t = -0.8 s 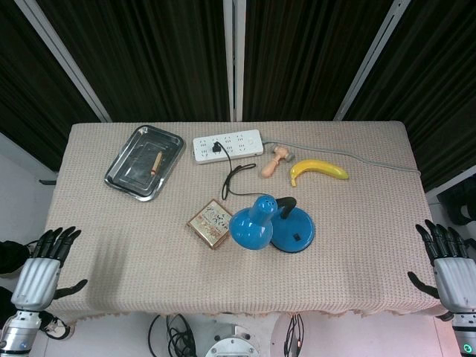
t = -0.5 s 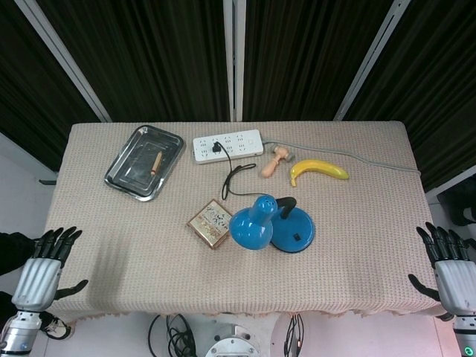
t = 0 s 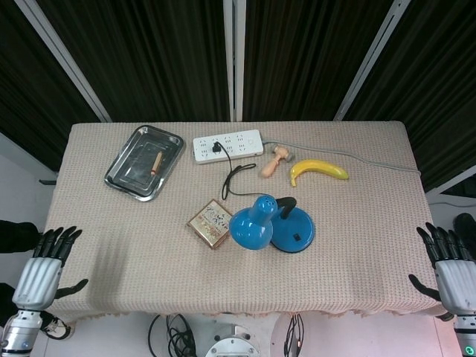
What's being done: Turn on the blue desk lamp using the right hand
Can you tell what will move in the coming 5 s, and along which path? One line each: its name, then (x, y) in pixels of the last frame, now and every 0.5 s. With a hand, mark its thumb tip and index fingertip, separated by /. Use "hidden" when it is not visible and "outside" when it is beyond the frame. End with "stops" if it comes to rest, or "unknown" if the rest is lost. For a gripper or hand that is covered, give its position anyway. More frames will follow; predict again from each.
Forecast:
left robot hand: (88, 280)/(82, 230) (86, 281)/(79, 231) (84, 281)/(78, 232) (84, 282)/(77, 232) (80, 282)/(72, 233) (78, 283)/(69, 233) stops
right robot hand: (409, 274)/(417, 228) (422, 268)/(412, 228) (402, 266)/(385, 233) (359, 266)/(339, 242) (322, 259)/(302, 237) (313, 257)/(293, 236) (314, 257)/(295, 236) (316, 259)/(297, 236) (318, 260)/(300, 237) (320, 262)/(301, 238) (325, 259)/(307, 234)

